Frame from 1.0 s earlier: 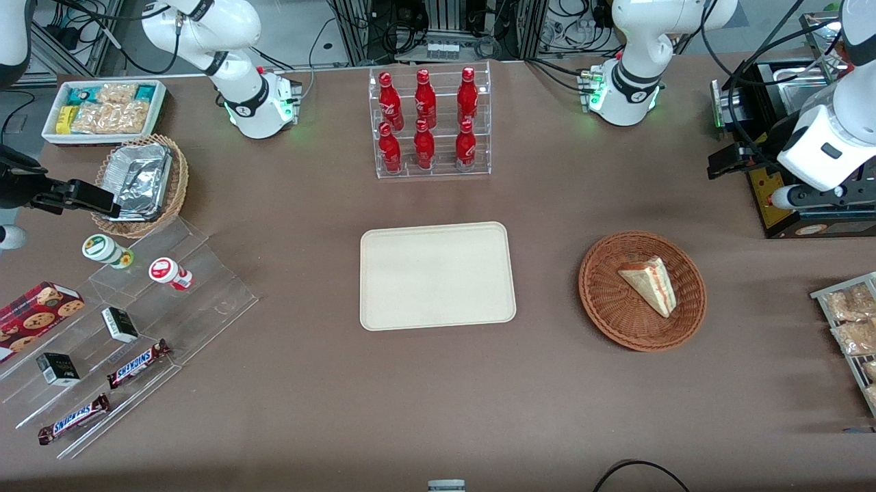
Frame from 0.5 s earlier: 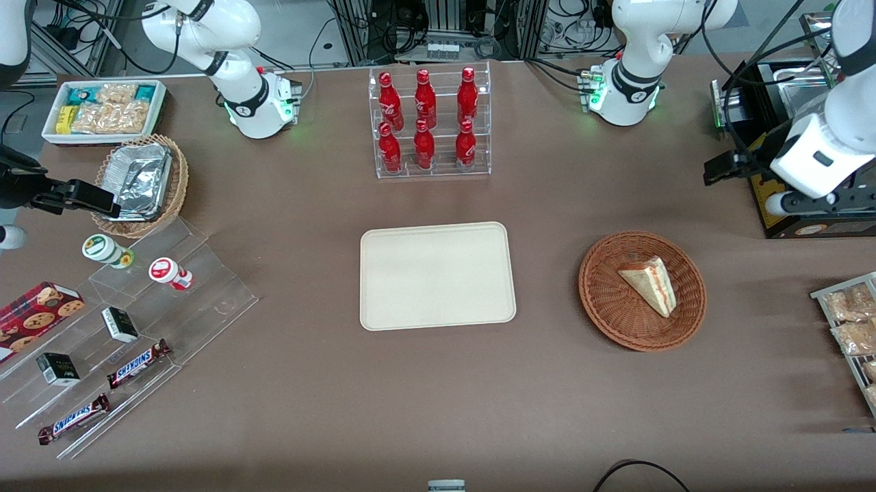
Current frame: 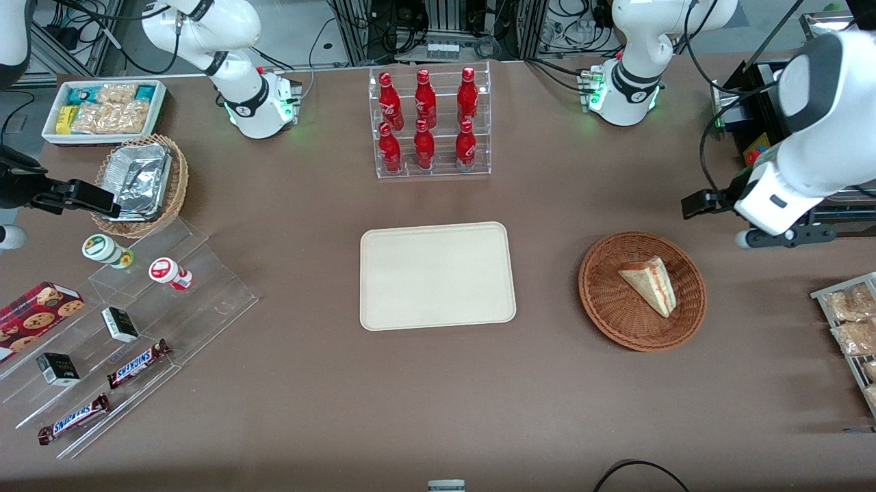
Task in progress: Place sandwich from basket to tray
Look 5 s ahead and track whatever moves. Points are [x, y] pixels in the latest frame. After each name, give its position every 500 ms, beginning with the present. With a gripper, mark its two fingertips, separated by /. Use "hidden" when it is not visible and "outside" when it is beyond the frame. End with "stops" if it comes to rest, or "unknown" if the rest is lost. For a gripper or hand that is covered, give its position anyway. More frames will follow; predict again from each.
triangular sandwich: [652, 283] [652, 283] [652, 283] [652, 283] [652, 283] [651, 280] [651, 277] [639, 272] [594, 268] [517, 274] [463, 275]
gripper: [685, 216]/[733, 212] [659, 246]/[701, 242] [656, 263]/[692, 249] [654, 281]/[679, 256] [648, 288]/[672, 263] [641, 292]/[665, 267] [644, 283]/[655, 272] [648, 263]/[654, 259] [597, 255]/[603, 253] [513, 259]/[520, 258] [455, 259]/[461, 258]

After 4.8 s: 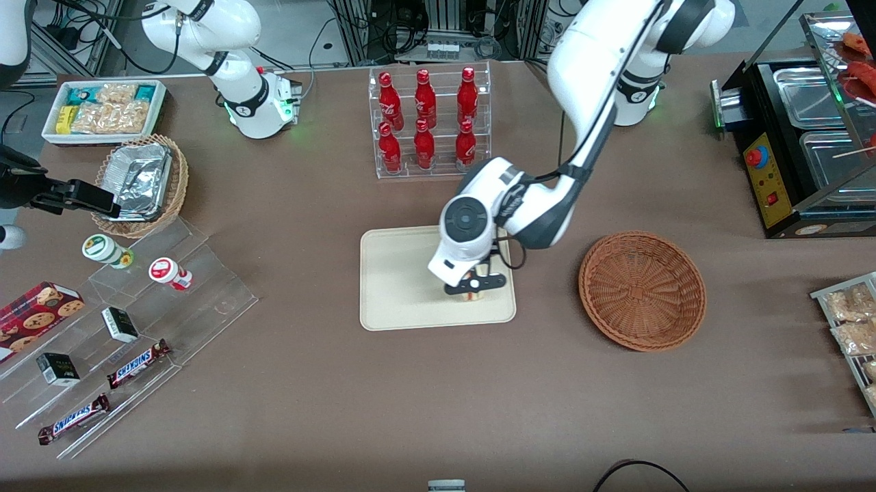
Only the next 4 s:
triangular sandwich: [467, 275] [453, 275] [440, 275] stops
gripper: [469, 260]/[475, 259] [440, 264]/[446, 263] [436, 265]/[441, 264] [433, 265]/[440, 264] [415, 266]/[448, 259] [424, 250]/[465, 243] [495, 261]/[539, 260] [591, 258]/[637, 264] [674, 232]/[725, 237]

